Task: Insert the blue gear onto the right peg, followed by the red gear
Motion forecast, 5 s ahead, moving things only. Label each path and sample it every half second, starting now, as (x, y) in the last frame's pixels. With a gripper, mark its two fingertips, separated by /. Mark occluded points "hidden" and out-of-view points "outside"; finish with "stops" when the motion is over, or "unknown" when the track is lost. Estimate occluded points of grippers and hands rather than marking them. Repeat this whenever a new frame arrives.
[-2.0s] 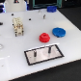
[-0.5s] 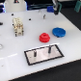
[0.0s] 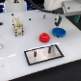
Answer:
blue gear: (59, 32) (59, 32) (60, 32) (62, 31) (64, 29) (63, 31) (61, 33) (58, 38) (54, 44) (52, 46) (51, 46)
robot gripper: (58, 25)/(76, 23) (53, 34)/(71, 30) (55, 34)/(69, 32) (56, 34)/(69, 32) (58, 32)/(71, 30) (56, 34)/(70, 32) (53, 37)/(69, 34) (49, 43)/(67, 39) (46, 49)/(63, 46) (44, 51)/(61, 47) (43, 50)/(60, 47)

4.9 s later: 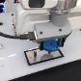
blue gear: (52, 45) (51, 46) (52, 46) (51, 49) (50, 52) stops
robot gripper: (43, 50)/(60, 47) (43, 51)/(60, 47) (43, 50)/(61, 47) (43, 53)/(60, 50) (42, 56)/(59, 53) (41, 52)/(64, 47) (39, 46)/(63, 41) (38, 44)/(60, 40) (36, 42)/(57, 38) (36, 42)/(57, 38) (39, 42)/(56, 39)

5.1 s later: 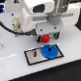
red gear: (45, 38) (49, 34) (53, 34) (55, 37) (58, 40) (58, 41) (57, 43) (56, 44) (54, 45) (53, 45) (50, 50)
robot gripper: (39, 42)/(56, 39) (44, 38)/(57, 35) (47, 39)/(59, 36) (50, 42)/(62, 39) (52, 45)/(66, 42) (51, 46)/(65, 43) (50, 47)/(64, 45) (49, 49)/(63, 46) (48, 49)/(61, 47) (47, 50)/(60, 47) (45, 54)/(57, 51)

